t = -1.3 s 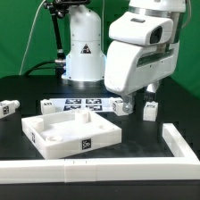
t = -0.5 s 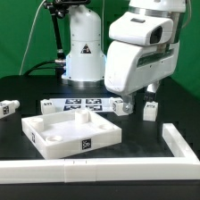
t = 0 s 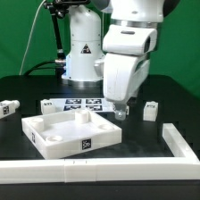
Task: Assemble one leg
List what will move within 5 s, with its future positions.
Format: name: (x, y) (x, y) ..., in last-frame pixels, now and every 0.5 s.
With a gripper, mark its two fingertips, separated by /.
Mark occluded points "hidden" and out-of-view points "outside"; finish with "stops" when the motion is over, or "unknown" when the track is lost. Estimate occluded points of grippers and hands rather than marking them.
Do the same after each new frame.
white square tabletop: (71, 133) (71, 133) (71, 133) (71, 133) (71, 133) (71, 133) (71, 133) (71, 133) (71, 134) (69, 134) (82, 136)
gripper: (124, 117)/(132, 106) (120, 118)/(128, 107) (108, 118)/(105, 109) (105, 117)/(103, 108) (76, 113)/(70, 104) (73, 115)/(65, 106) (64, 120)/(56, 109) (64, 124)/(59, 115) (62, 120)/(61, 119) (62, 120)/(61, 119) (69, 120)/(68, 119)

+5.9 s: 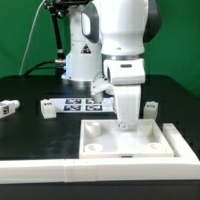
white square tabletop: (124, 141) (130, 141) (132, 141) stops
gripper: (123, 128)/(123, 126) (129, 128)/(128, 126) (129, 129)/(128, 125) (131, 133)/(126, 122) (131, 128)/(128, 117) (128, 110)/(129, 101) (125, 110)/(137, 103) (127, 109)/(151, 104) (129, 107)/(156, 105) (132, 106)/(158, 106) (132, 104)/(159, 105)

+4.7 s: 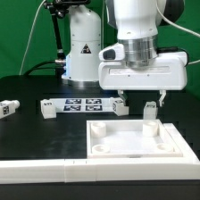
white table leg: (151, 111) (151, 111) (151, 111) (151, 111) (150, 111) (149, 111) (149, 105) (147, 85) (146, 94) stops
gripper: (131, 106)/(157, 106) (133, 105)/(160, 105) (136, 102)/(162, 104) (140, 107)/(166, 107) (140, 109)/(166, 110) (144, 110)/(156, 111) (144, 107)/(155, 108) (142, 83)/(154, 83) (144, 87)/(157, 87) (133, 89)/(147, 88) (139, 87)/(153, 85)

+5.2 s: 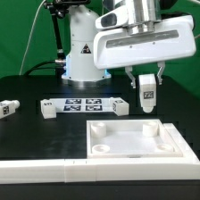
white table leg: (148, 93) (153, 94) (158, 96) (161, 107) (161, 116) (165, 119) (172, 124) (169, 124) (168, 123) (168, 125) (167, 127)
gripper: (140, 87)/(154, 85) (148, 88)/(164, 85) (147, 91)/(162, 89) (150, 101)/(166, 99) (151, 111)/(167, 108) (155, 113)/(170, 111) (163, 115)/(179, 113) (159, 114)/(175, 112) (158, 115)/(174, 113) (159, 115)/(174, 113) (156, 117)/(171, 115)

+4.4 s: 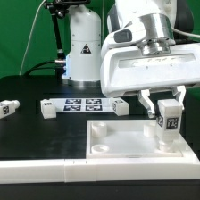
white table leg: (169, 124) (167, 126) (165, 128) (165, 129) (165, 129) (165, 129) (165, 129) (165, 129) (165, 129) (163, 128) (163, 128)
gripper: (159, 115)/(174, 113) (156, 116)/(172, 114) (156, 120)/(171, 118) (149, 122)/(178, 118) (146, 122)/(180, 117) (149, 111)/(185, 106) (146, 116)/(181, 109) (144, 119)/(179, 111) (152, 117)/(171, 113) (154, 117)/(170, 113) (154, 113)/(170, 114)

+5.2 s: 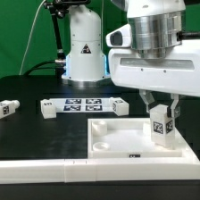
gripper: (155, 113)/(170, 115) (161, 112)/(171, 116) (153, 113)/(179, 118) (143, 117)/(181, 116) (144, 119)/(180, 114) (154, 118)/(170, 115) (156, 116)/(173, 116) (161, 116)/(174, 119) (159, 114)/(178, 120) (149, 118)/(185, 120) (147, 122)/(184, 118)

